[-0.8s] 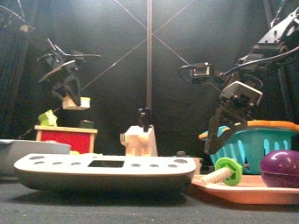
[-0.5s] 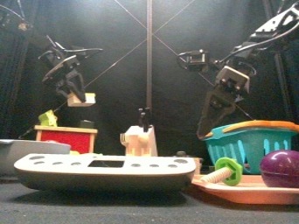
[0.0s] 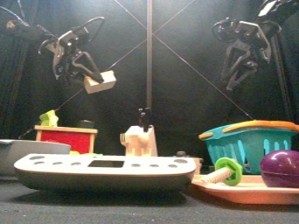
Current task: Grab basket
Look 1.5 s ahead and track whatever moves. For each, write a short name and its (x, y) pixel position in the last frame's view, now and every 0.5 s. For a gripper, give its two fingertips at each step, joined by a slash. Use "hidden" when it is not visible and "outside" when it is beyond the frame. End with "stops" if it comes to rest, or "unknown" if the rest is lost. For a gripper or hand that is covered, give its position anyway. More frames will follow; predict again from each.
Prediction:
wooden block with yellow top: (100, 82) (99, 87) (97, 89) (96, 91)
left gripper: (101, 83)/(91, 84) (99, 89)/(89, 89) (97, 91)/(88, 91) (95, 93)/(86, 94)
right gripper: (222, 83)/(229, 90) (231, 111)/(242, 114) (231, 123)/(243, 123) (231, 135)/(245, 133)

